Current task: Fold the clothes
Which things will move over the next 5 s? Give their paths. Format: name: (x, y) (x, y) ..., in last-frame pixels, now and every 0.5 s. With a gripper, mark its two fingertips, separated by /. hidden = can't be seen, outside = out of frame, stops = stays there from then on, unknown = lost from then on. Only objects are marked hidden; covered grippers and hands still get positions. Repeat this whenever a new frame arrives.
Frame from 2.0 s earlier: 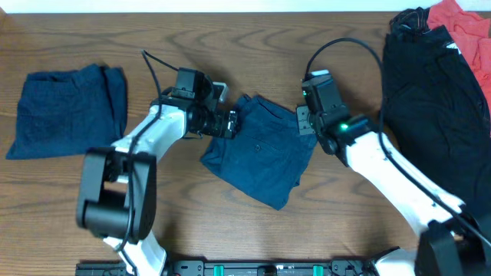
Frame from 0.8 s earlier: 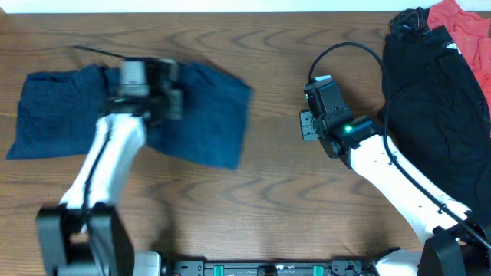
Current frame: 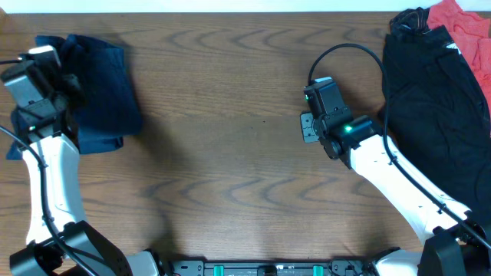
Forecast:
folded navy shorts: (91, 88) (82, 91) (73, 93) (66, 97) (63, 100) (59, 103) (56, 106) (57, 107) stops
folded navy garment: (69, 113) (66, 113) (63, 113) (59, 113) (55, 113) stops
robot's left gripper: (57, 81)/(58, 81) (34, 93)/(35, 93) (23, 97)/(24, 97) (15, 103)/(17, 102) (6, 115)/(21, 108) (54, 91)/(69, 86) (125, 90)/(139, 88) (114, 130)/(122, 128) (95, 125)/(101, 123) (106, 126)/(113, 123) (104, 130)/(116, 124)

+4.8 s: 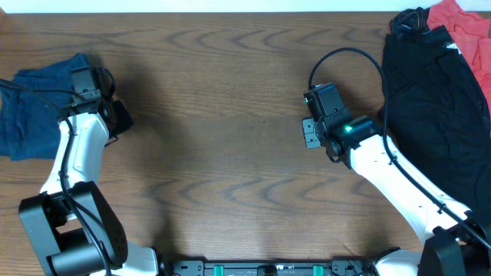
folded navy shorts: (60, 109) (59, 109) (58, 109) (50, 114) (48, 114) stops
robot's left gripper: (107, 128)/(118, 123) (98, 133)/(110, 127) (95, 130)/(96, 130) (69, 139)/(72, 138) (72, 137)/(95, 125) (151, 104)/(188, 100) (153, 162)/(192, 159) (154, 148)/(196, 151) stops
robot's right gripper: (311, 126)/(329, 123) (311, 126)/(329, 123) (311, 127)/(329, 124) (312, 128)/(330, 125) (307, 129)/(333, 124) (300, 104)/(333, 101) (347, 105)/(384, 113) (372, 123)/(415, 132) (368, 145)/(410, 153) (366, 155)/(409, 162) (354, 150)/(396, 146)

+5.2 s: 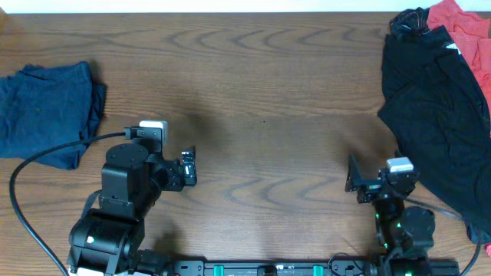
robot's left gripper: (153, 145)/(195, 149) (153, 145)/(195, 149) (153, 145)/(195, 149) (153, 145)/(195, 149) (138, 165)/(181, 166) (134, 171)/(174, 168) (135, 157)/(176, 158) stops

